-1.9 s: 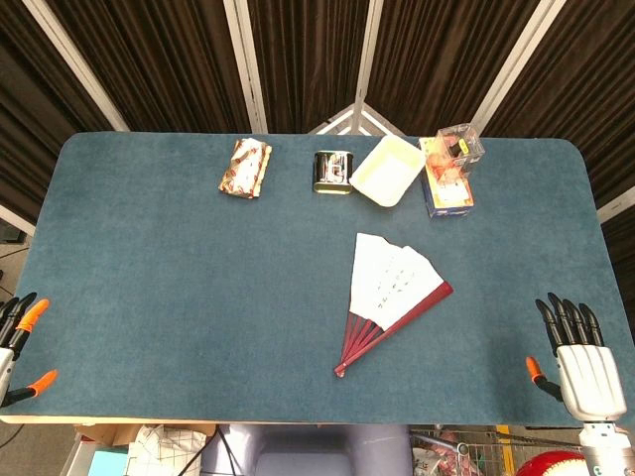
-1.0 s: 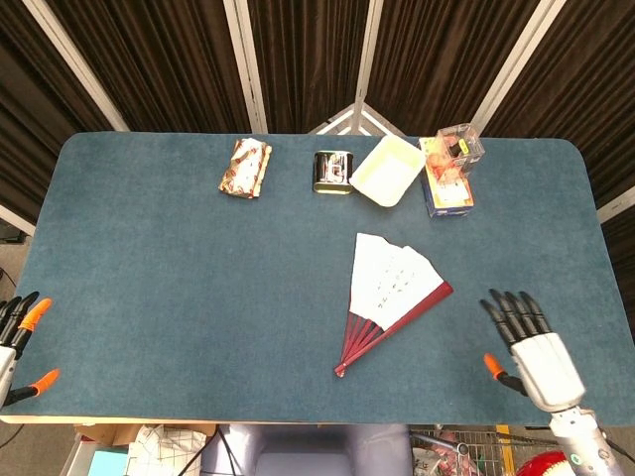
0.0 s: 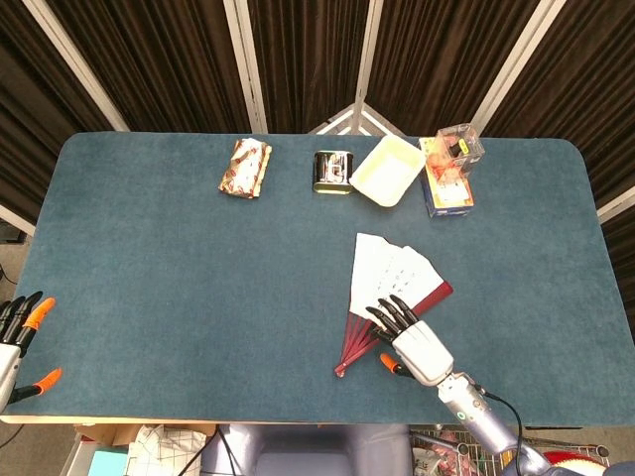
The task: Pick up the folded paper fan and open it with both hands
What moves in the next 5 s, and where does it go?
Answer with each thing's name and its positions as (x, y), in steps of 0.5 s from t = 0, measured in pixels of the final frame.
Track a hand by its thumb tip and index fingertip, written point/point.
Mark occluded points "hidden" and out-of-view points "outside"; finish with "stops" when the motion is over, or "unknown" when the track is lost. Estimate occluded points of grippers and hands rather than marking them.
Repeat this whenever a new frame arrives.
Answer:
white and red paper fan: (388, 292) (388, 292) (388, 292) (387, 297) (370, 290) (342, 264) (319, 243) (315, 246) (311, 252) stops
left robot hand: (61, 369)/(54, 298) (61, 368)/(54, 297) (60, 368)/(52, 297) (60, 368)/(52, 297) (60, 365)/(52, 294) (85, 329)/(81, 259) (142, 272)/(149, 208) (205, 242)/(224, 197) (236, 239)/(256, 205) (252, 251)/(267, 224) (252, 258)/(261, 237)
right robot hand: (382, 355)/(372, 331) (379, 347)/(371, 325) (377, 350)/(372, 329) (370, 350)/(365, 333) (346, 317)/(347, 304) (314, 271)/(318, 262) (291, 245)/(296, 237) (285, 248)/(292, 240) (279, 254)/(287, 247) (278, 256)/(286, 248) (275, 260)/(284, 253)

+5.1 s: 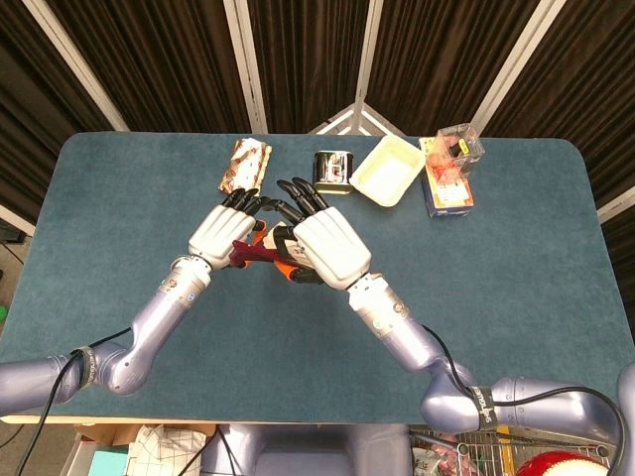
white and red paper fan: (306, 254) (305, 255) (301, 260) (302, 259) (321, 238) (344, 212) (354, 239) (362, 258) (361, 278) (388, 295) (399, 307)
left robot hand: (251, 259)/(259, 239) (253, 247)/(273, 225) (254, 253)/(269, 232) (250, 251)/(255, 241) (232, 242)/(235, 231) (221, 244)/(226, 229) (223, 259)/(225, 247) (219, 280)/(223, 268) (209, 297)/(215, 284) (190, 317)/(202, 282) (160, 333)/(173, 272)
right robot hand: (275, 261)/(284, 254) (273, 265)/(282, 258) (271, 266)/(280, 259) (282, 266)/(291, 259) (330, 257)/(335, 247) (388, 250)/(389, 238) (407, 267)/(409, 256) (422, 288)/(424, 278) (425, 311)/(425, 301) (440, 351)/(433, 333) (462, 360)/(450, 337)

